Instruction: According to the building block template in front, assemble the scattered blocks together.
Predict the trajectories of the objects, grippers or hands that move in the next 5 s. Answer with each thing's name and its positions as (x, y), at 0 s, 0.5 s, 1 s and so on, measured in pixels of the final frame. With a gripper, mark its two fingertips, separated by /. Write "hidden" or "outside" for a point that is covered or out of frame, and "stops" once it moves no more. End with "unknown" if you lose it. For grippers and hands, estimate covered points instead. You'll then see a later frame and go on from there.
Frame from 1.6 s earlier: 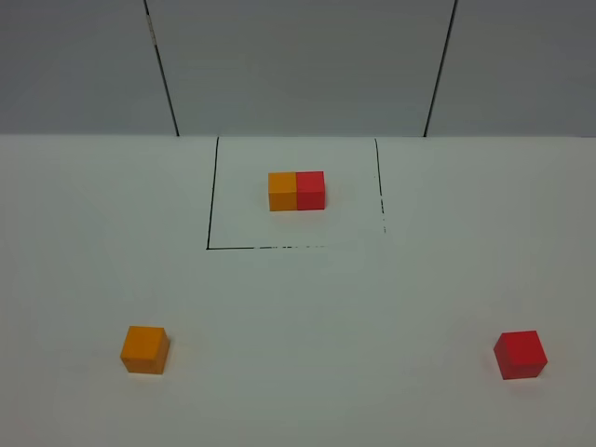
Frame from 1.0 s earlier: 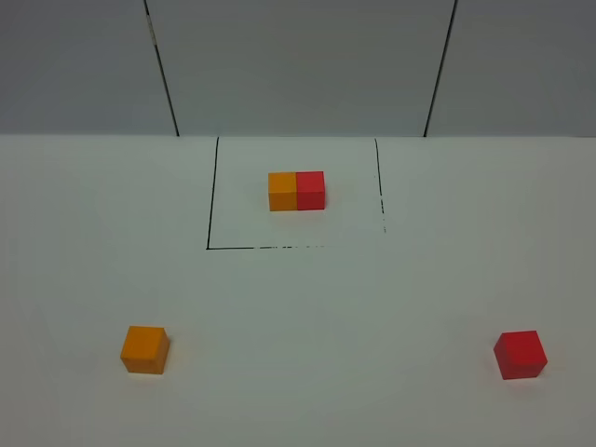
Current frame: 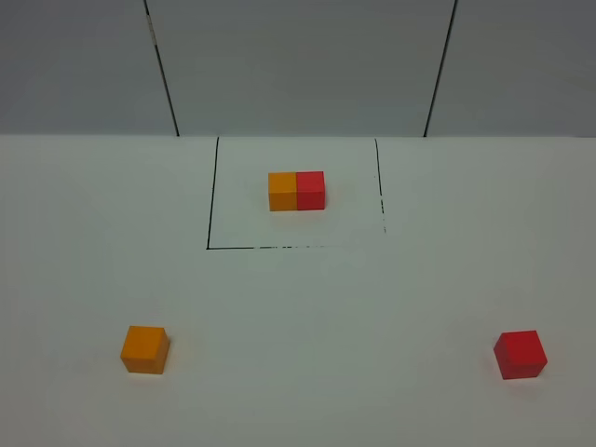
orange block: (145, 350) (145, 350) (145, 350) (145, 350) (145, 350) (145, 350) (143, 350) (167, 326) (208, 287) (250, 249) (281, 247)
left gripper: outside outside (121, 349)/(28, 343) (139, 354)/(50, 348) (169, 362)/(85, 357) (178, 365)/(104, 360) (169, 362)/(115, 356) (184, 337)/(149, 327) (220, 302)/(197, 284) (255, 266)/(245, 241) (283, 265)/(280, 236)

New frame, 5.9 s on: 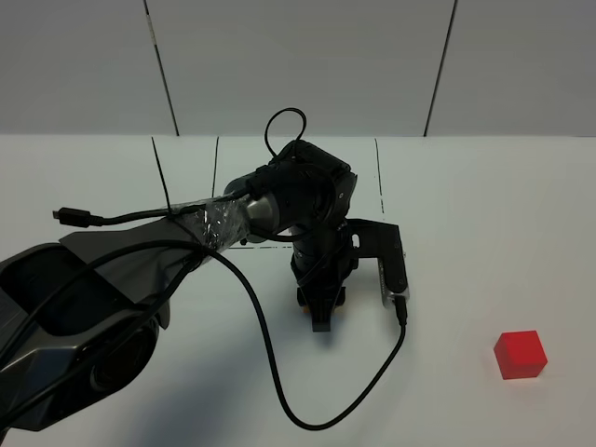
left gripper: (321, 312)/(321, 282) (336, 328)/(326, 273) (335, 318)/(321, 261) (316, 249)/(279, 201) (146, 248)/(75, 225) (7, 276)/(2, 255) outside outside outside outside outside

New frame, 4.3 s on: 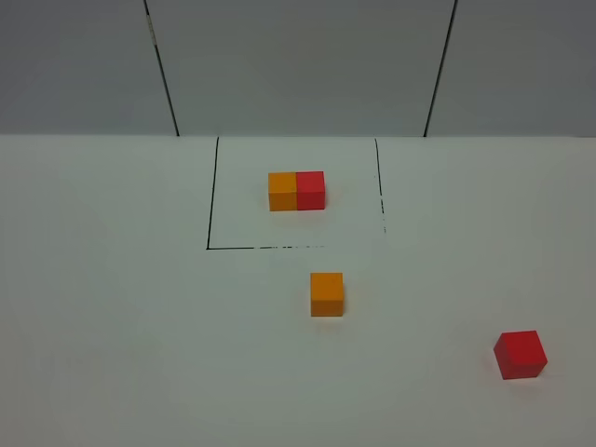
right gripper: outside outside outside outside outside outside (568, 431)/(594, 419) (510, 392)/(568, 376) (477, 378)/(553, 365) (465, 382)/(547, 373) (478, 376)/(543, 366)

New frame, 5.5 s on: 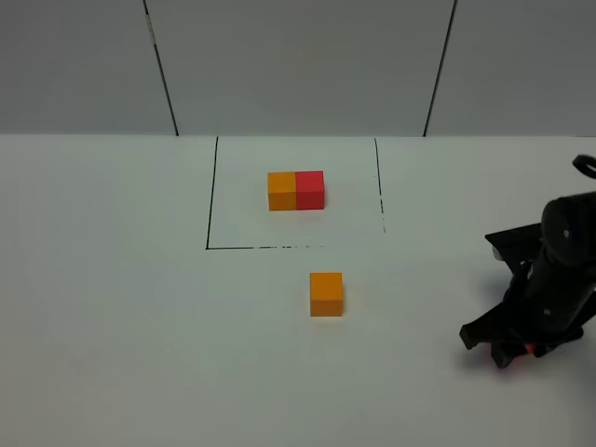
red block: (515, 339) (482, 307) (436, 292) (398, 285) (382, 291) (378, 295) (373, 296) (371, 296) (368, 294) (361, 291) (361, 292)
right gripper: (501, 364)/(539, 352) (476, 334)/(498, 313) (440, 315)/(443, 289) (409, 305)/(401, 275) (394, 310)/(386, 280) (390, 315)/(382, 285) (386, 317)/(379, 286) (384, 316)/(377, 286) (382, 314)/(374, 284) (375, 312)/(368, 281) (375, 312)/(368, 281)

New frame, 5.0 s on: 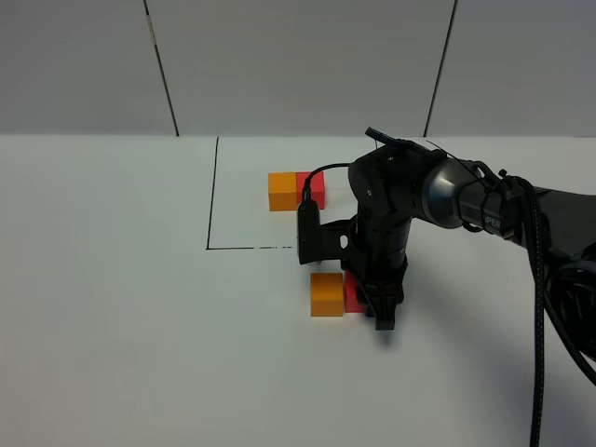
right gripper: (375, 312)/(368, 281) (373, 314)/(367, 283) (370, 314)/(366, 283) (363, 320)/(366, 276) (360, 327)/(371, 272) (445, 225)/(485, 186) outside outside outside outside outside

